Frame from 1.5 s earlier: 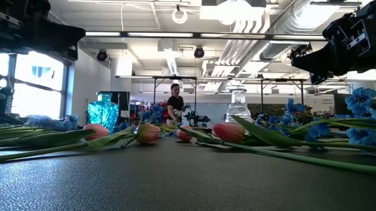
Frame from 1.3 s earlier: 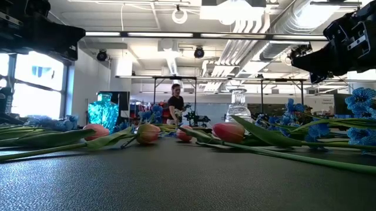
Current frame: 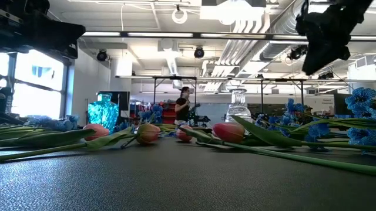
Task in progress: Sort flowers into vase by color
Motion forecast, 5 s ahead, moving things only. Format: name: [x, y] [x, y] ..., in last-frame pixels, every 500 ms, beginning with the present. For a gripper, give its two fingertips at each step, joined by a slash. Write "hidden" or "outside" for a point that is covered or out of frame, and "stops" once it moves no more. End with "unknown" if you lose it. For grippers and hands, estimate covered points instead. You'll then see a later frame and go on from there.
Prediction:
bunch of blue flowers: [287, 126] [287, 126] [287, 126] [286, 120] [272, 84] [252, 37] [249, 29] [240, 40] [236, 48] [233, 52] [231, 57]
left gripper: [85, 30]/[84, 27] [85, 30]/[84, 27] [85, 30]/[84, 27] [85, 30]/[84, 27] [85, 30]/[84, 27] [86, 31]/[85, 28] [89, 34]/[88, 31] [90, 35]/[89, 32] stops
right gripper: [308, 75]/[304, 70] [318, 116]/[307, 114] [315, 130]/[303, 129] [312, 127]/[308, 126] [291, 95]/[288, 93] [252, 49]/[251, 45] [245, 39]/[245, 36] [239, 56]/[240, 53] [236, 63]/[236, 60] [234, 67]/[234, 64] [233, 71]/[234, 67]

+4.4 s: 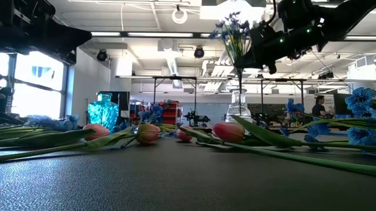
bunch of blue flowers: [234, 51] [232, 56] [227, 69] stops
left gripper: [92, 36]/[90, 33] [92, 36]/[90, 33] [92, 37]/[91, 34] [96, 42]/[95, 38] [105, 37]/[104, 33] [57, 73]/[62, 78] [17, 105]/[27, 115] [12, 115]/[23, 121] [7, 125]/[18, 126] [2, 135]/[13, 131] outside
right gripper: [234, 66]/[234, 63] [233, 70]/[234, 67] [243, 65]/[236, 58] [259, 40]/[255, 32] [257, 41]/[254, 33] [256, 66]/[255, 58] [256, 86]/[255, 79] stops

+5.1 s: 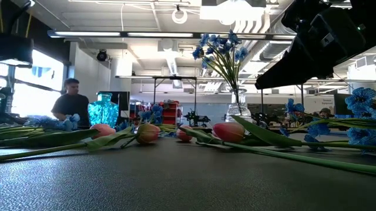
pink tulip: [58, 138] [65, 136] [101, 35] [105, 25] [112, 21] [107, 28] [114, 47] [116, 56] [119, 71] [119, 74] [119, 74]
left gripper: outside outside [79, 44]/[78, 40] [114, 20]/[115, 16] [116, 9]/[115, 6] [108, 29]/[104, 27] [114, 50]/[110, 49] [117, 56]/[113, 55] [117, 50]/[106, 57] [123, 43]/[117, 42] [123, 51]/[122, 47]
right gripper: [257, 88]/[256, 81] [257, 88]/[256, 81] [256, 87]/[256, 81] [254, 83]/[254, 77] [254, 83]/[254, 77] [254, 82]/[253, 76] [254, 82]/[253, 76] [254, 82]/[253, 76] [254, 82]/[253, 76] [261, 69]/[260, 63] [319, 79]/[316, 74]

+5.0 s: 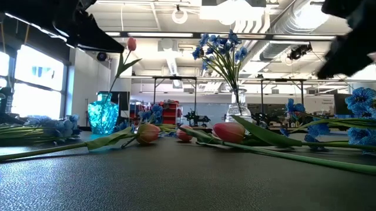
bunch of blue flowers: [347, 121] [347, 121] [347, 121] [347, 121] [341, 120] [334, 79] [311, 41] [272, 18] [261, 29] [251, 41] [247, 48]
left gripper: [123, 51]/[122, 47] [124, 63]/[123, 59] [122, 77]/[122, 73] [122, 77]/[122, 73] [125, 79]/[125, 75] [125, 77]/[126, 73] [126, 74]/[128, 70] stops
right gripper: [319, 79]/[316, 74] outside outside outside outside outside [290, 30]/[291, 25] [267, 9]/[268, 5] [257, 28]/[258, 24] [247, 47]/[248, 43] [243, 55]/[244, 52]

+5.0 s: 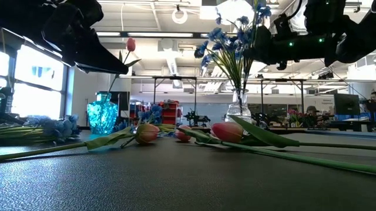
bunch of blue flowers: [247, 48] [247, 50] [246, 53] [242, 53] [234, 53] [235, 53] [237, 54] stops
left gripper: [126, 73]/[128, 70] [126, 73]/[128, 70] [126, 73]/[128, 70] [126, 73]/[128, 70] [126, 73]/[128, 70] [126, 73]/[128, 70] [126, 73]/[128, 70] [126, 73]/[128, 70] [104, 70]/[105, 66] [81, 66]/[83, 61] [12, 81]/[16, 76]
right gripper: [243, 55]/[244, 52] [240, 57]/[241, 53] [237, 56]/[239, 53] [230, 59]/[232, 56] [223, 60]/[223, 56] [238, 50]/[237, 43] [253, 40]/[251, 30] [268, 30]/[265, 18] [277, 58]/[275, 48] [287, 86]/[285, 79] [290, 96]/[288, 91]

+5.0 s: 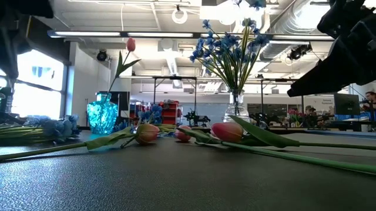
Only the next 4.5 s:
pink and yellow tulip: [88, 144] [88, 144] [88, 144] [88, 144] [88, 144] [90, 143] [92, 142] [94, 132] [95, 86] [96, 41]
left gripper: [12, 81]/[16, 76] [22, 100]/[28, 95] [55, 123]/[61, 119] [96, 124]/[104, 120] [108, 120]/[117, 116] [109, 128]/[116, 124] [108, 139]/[113, 135] [107, 137]/[112, 134] [107, 85]/[112, 81] [107, 32]/[112, 28]

